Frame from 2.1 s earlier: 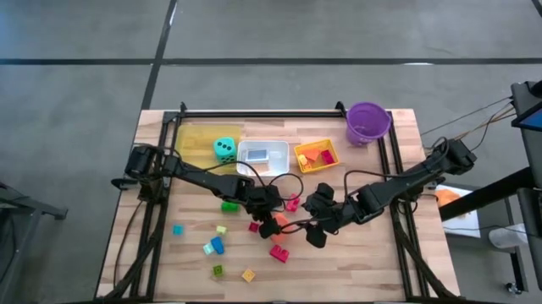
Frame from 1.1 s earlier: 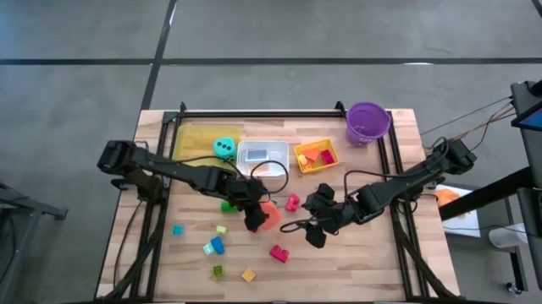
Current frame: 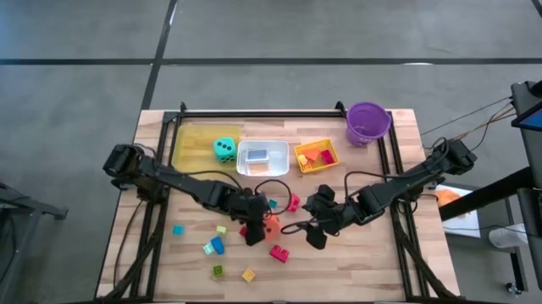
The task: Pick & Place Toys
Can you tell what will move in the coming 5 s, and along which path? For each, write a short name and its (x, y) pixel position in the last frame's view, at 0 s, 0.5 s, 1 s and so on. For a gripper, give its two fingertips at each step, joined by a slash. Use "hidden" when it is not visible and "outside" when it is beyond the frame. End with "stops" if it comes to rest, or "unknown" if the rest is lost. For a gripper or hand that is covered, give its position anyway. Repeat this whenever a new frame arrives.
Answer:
orange foam die: (269, 226) (272, 222) (273, 223) (273, 223) (273, 223) (274, 222) (273, 220) (273, 218) stops
robot's left gripper: (262, 221)/(264, 227) (265, 215)/(269, 232) (264, 215)/(268, 233) (266, 213)/(271, 231) (264, 212)/(268, 232) (268, 212)/(274, 233) (268, 209)/(272, 231) (269, 206)/(272, 229) (264, 206)/(272, 227) stops

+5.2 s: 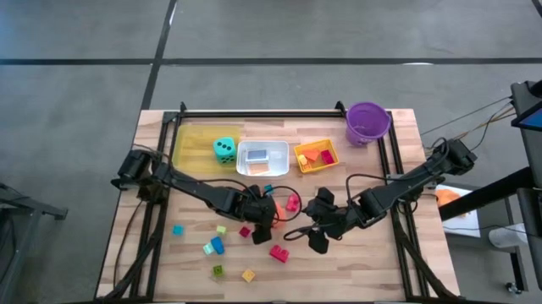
orange foam die: (274, 215) (258, 198) (221, 159) (195, 138) (196, 141) (198, 144) (199, 147) (201, 150) stops
robot's left gripper: (266, 210)/(270, 225) (248, 187)/(255, 202) (210, 152)/(222, 161) (187, 130)/(203, 134) (189, 138)/(203, 141) (192, 146)/(206, 147) (193, 148)/(207, 149) (193, 149)/(207, 150) (190, 151)/(210, 152) stops

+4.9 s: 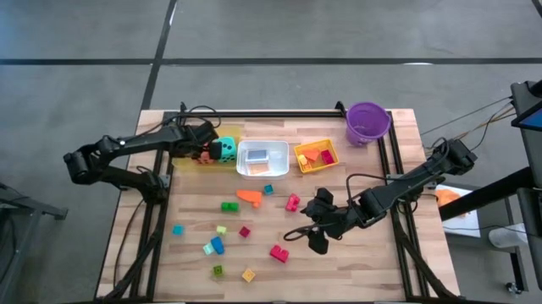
green toy brick: (229, 206) (229, 206) (229, 206) (229, 206) (229, 206) hidden hidden hidden hidden (255, 215) (261, 219)
robot's left gripper: (192, 154)/(212, 155) (192, 151)/(212, 154) (195, 159)/(214, 164) (207, 173)/(217, 191) (221, 190)/(227, 211) (227, 189)/(229, 211) (228, 193)/(229, 214) (227, 204)/(227, 214) (231, 206)/(231, 212) (258, 221)/(256, 228) (266, 220)/(263, 227)
robot's right gripper: (297, 230)/(301, 213) (297, 230)/(301, 213) (297, 230)/(301, 213) (300, 225)/(304, 208) (301, 224)/(306, 207) (300, 225)/(304, 207) (300, 229)/(302, 210) (300, 241)/(300, 221) (300, 241)/(299, 220) (285, 223)/(290, 207) (275, 228)/(281, 213)

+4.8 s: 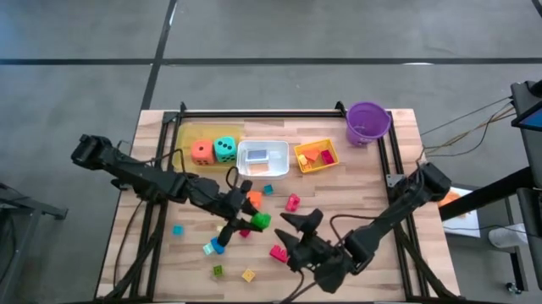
green toy brick: (261, 220) (262, 218) (262, 219) (262, 219) (265, 222) (279, 199) (288, 182) (289, 176) (292, 171) (296, 167) (301, 162)
robot's left gripper: (265, 221)/(263, 229) (267, 219)/(264, 227) (267, 225)/(264, 232) (267, 224)/(264, 232) (268, 216)/(260, 239) (250, 189)/(254, 207) stops
robot's right gripper: (277, 229)/(282, 214) (272, 225)/(276, 212) (267, 225)/(268, 219) (264, 213)/(264, 212) (267, 212)/(267, 212) (290, 189)/(290, 189) (291, 168)/(291, 168) (292, 164)/(292, 164) (295, 160)/(295, 160) (298, 154)/(298, 154) (301, 152)/(301, 152)

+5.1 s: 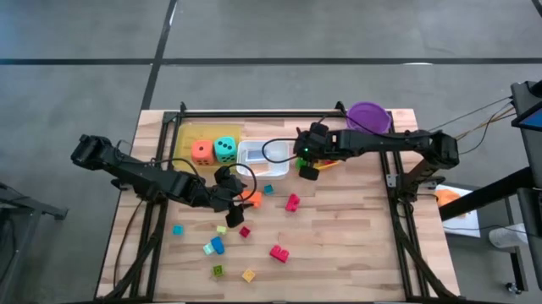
green toy brick: (302, 161) (305, 159) (309, 156) (312, 156) (312, 159) (312, 162) stops
robot's right gripper: (302, 151)/(302, 151) (308, 144)/(308, 144) (315, 143)/(315, 143) (314, 148)/(314, 147) (315, 153)/(315, 152) (314, 156)/(320, 149) (308, 158)/(313, 147) (306, 214)/(300, 202) (298, 213)/(291, 201) (298, 209)/(290, 198) (296, 209)/(292, 202)

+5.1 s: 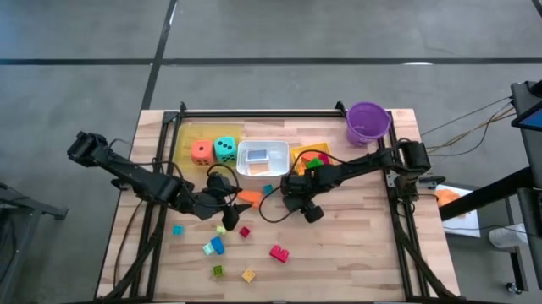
robot's left gripper: (243, 190)/(251, 205) (243, 190)/(250, 205) (243, 191)/(251, 206) (236, 173)/(245, 186) (236, 174)/(246, 185) (237, 174)/(247, 185) (237, 174)/(247, 185) (237, 173)/(247, 184) (237, 173)/(247, 184) (236, 171)/(247, 182) (231, 191)/(239, 204)
robot's right gripper: (296, 209)/(291, 202) (290, 195)/(288, 187) (302, 164)/(304, 156) (307, 159)/(309, 152) (304, 160)/(305, 153) (303, 163)/(304, 156) (302, 165)/(303, 158) (303, 167)/(304, 160) (304, 169)/(305, 156) (305, 165)/(307, 150) (302, 194)/(305, 177)

